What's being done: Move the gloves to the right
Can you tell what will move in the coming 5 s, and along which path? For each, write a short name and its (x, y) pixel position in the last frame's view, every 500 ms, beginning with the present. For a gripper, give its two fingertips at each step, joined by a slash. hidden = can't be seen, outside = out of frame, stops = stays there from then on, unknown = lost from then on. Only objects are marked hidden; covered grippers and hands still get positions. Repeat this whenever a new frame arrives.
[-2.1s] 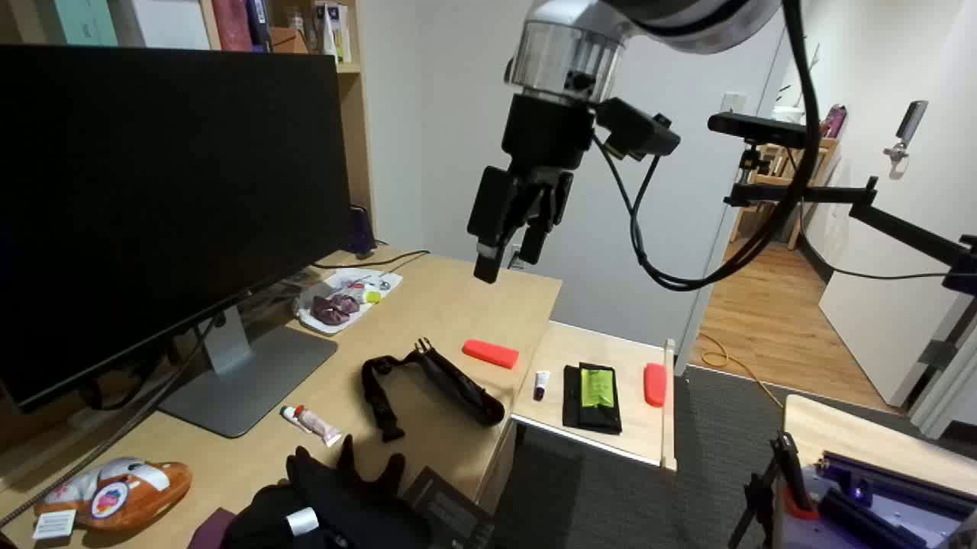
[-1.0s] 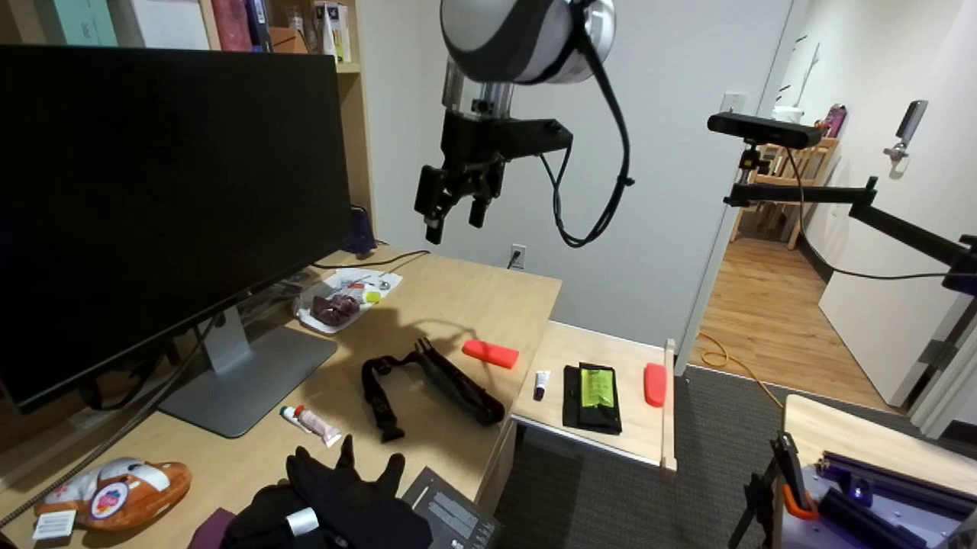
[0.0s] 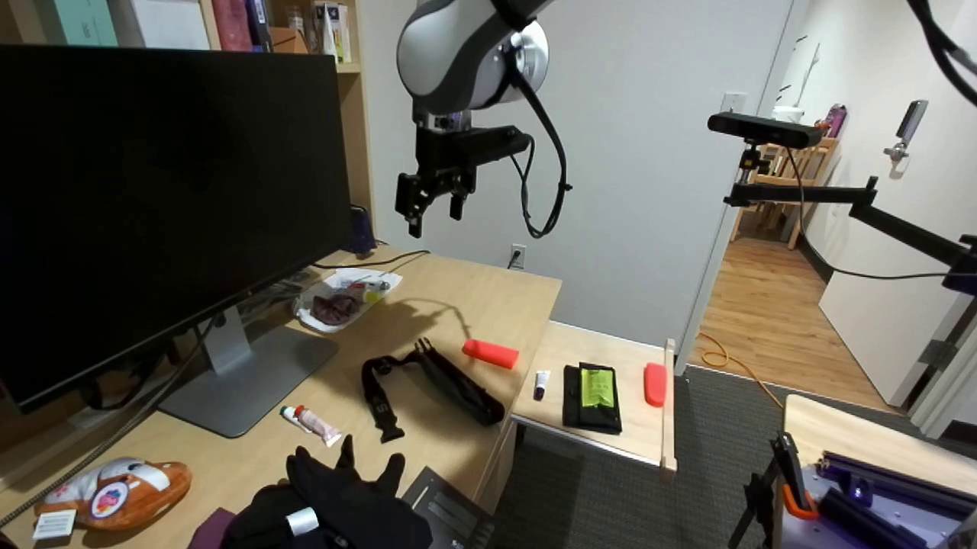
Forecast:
gripper: (455, 219)/(417, 235) (446, 219)/(409, 233) (451, 241)/(417, 255) (447, 241)/(413, 256) (444, 244)/(415, 262) (435, 245)/(411, 265) (430, 244)/(405, 263) (434, 259)/(410, 278) (428, 266)/(405, 287) (422, 255)/(398, 273) (417, 269)/(394, 287)

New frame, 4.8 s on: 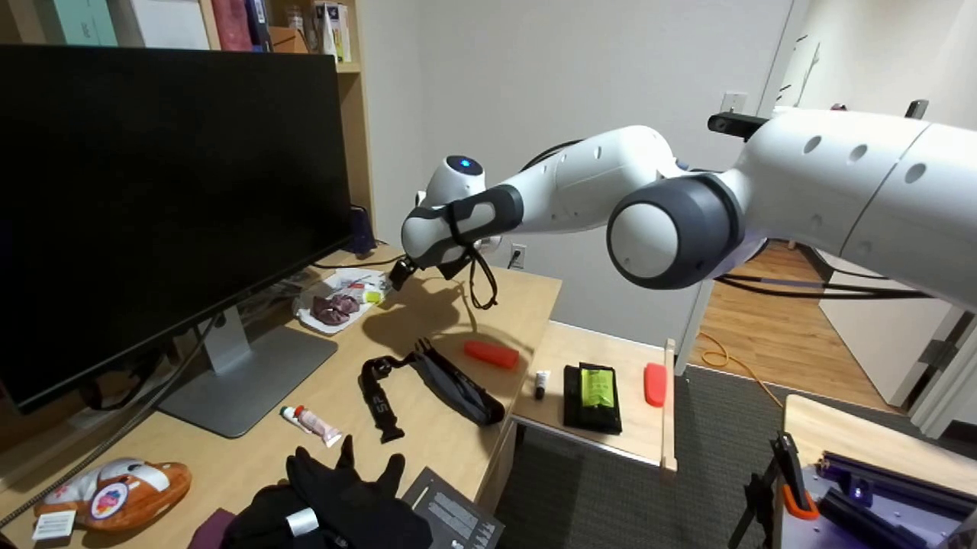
gripper: (422, 269)/(398, 287) (410, 246)/(387, 263) (414, 227)/(394, 245) (416, 232)/(398, 250) (435, 280)/(421, 299) (420, 307)/(415, 331) (409, 342)/(415, 371) (431, 358)/(439, 387) (432, 361)/(441, 390) (419, 385)/(430, 417) (401, 407)/(419, 443)

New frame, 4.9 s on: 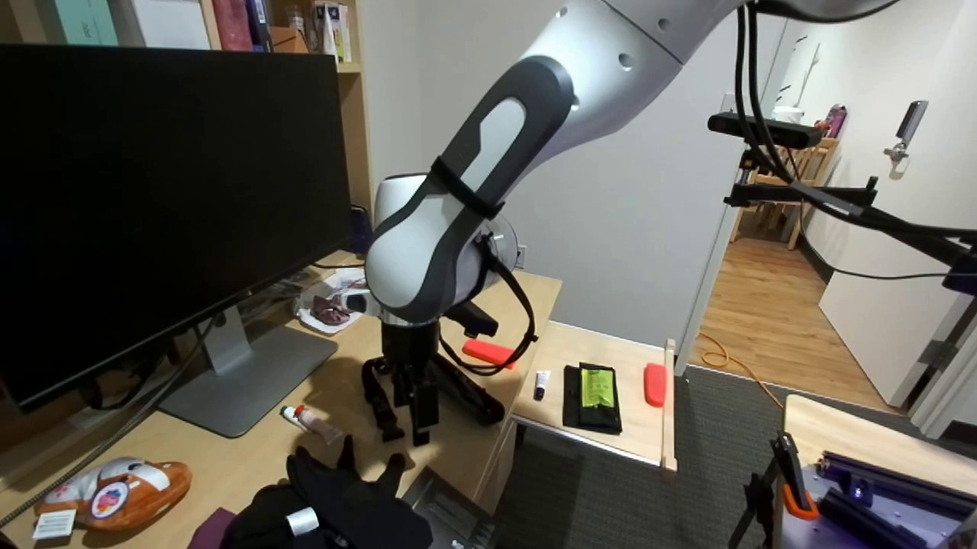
black gloves with packaging card: (351, 517) (351, 517) (351, 517) (351, 517) (351, 517) (351, 517) (350, 516) (348, 516) (344, 512) (346, 483) (359, 406)
gripper: (404, 405)/(421, 441) (384, 394)/(400, 430) (370, 412)/(384, 449) (334, 449)/(360, 491) (334, 448)/(362, 490) (305, 472)/(347, 516) (274, 516)/outside (297, 506)/(334, 533) (294, 513)/(310, 526) (297, 462)/(308, 473) (320, 371)/(328, 383)

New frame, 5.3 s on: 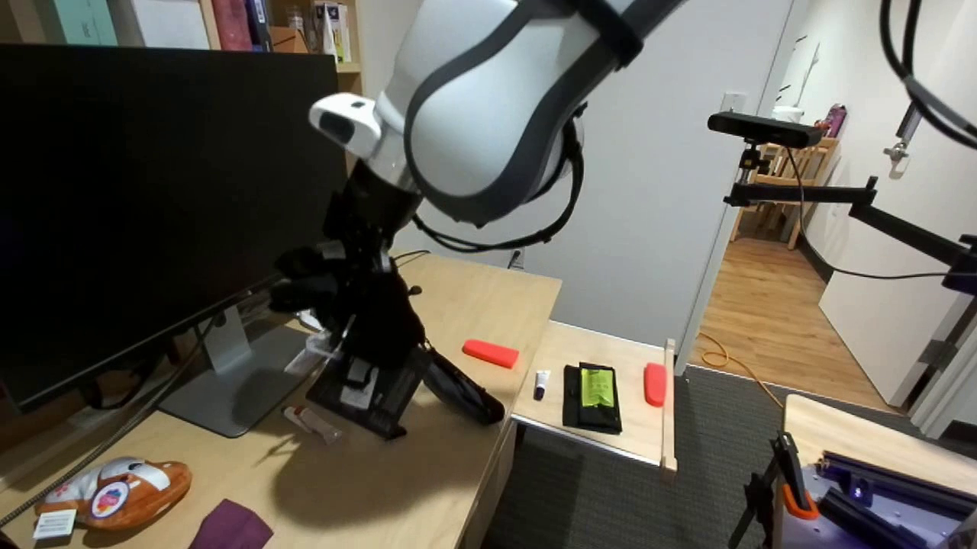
black gloves with packaging card: (359, 332) (427, 214) (476, 219) (476, 239) (475, 239) (477, 251) (484, 280) (487, 294) (488, 305) stops
gripper: (333, 280)/(338, 292) (412, 158)/(412, 167) (473, 167)/(471, 173) (468, 198)/(466, 203) (477, 195)/(472, 200) (481, 209)/(475, 212) (487, 236)/(481, 240) (500, 277)/(495, 281) (501, 273)/(494, 278) (505, 242)/(484, 250) (434, 196)/(399, 206)

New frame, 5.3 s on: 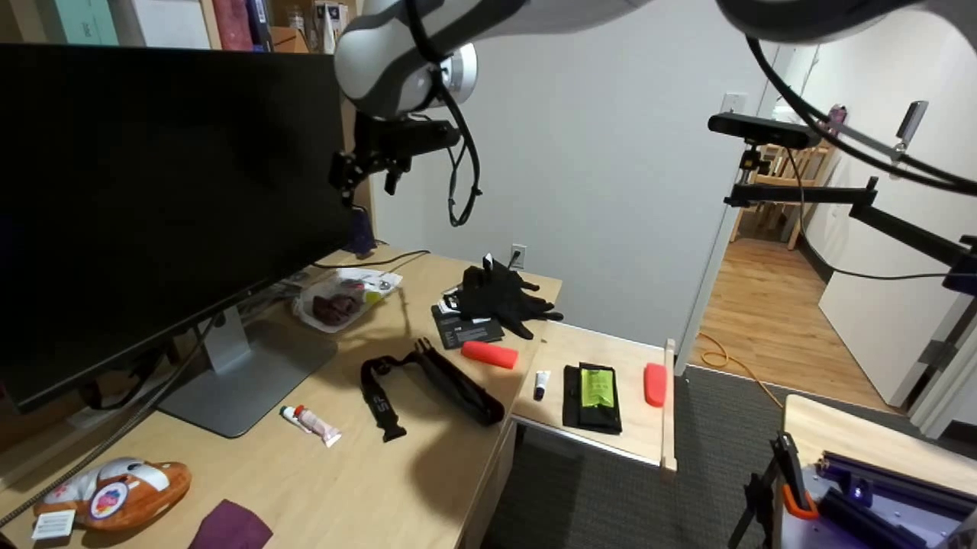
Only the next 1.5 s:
gripper: (390, 193)/(351, 205) (351, 197)/(303, 212) (428, 243)/(389, 262) (498, 282)/(470, 309)

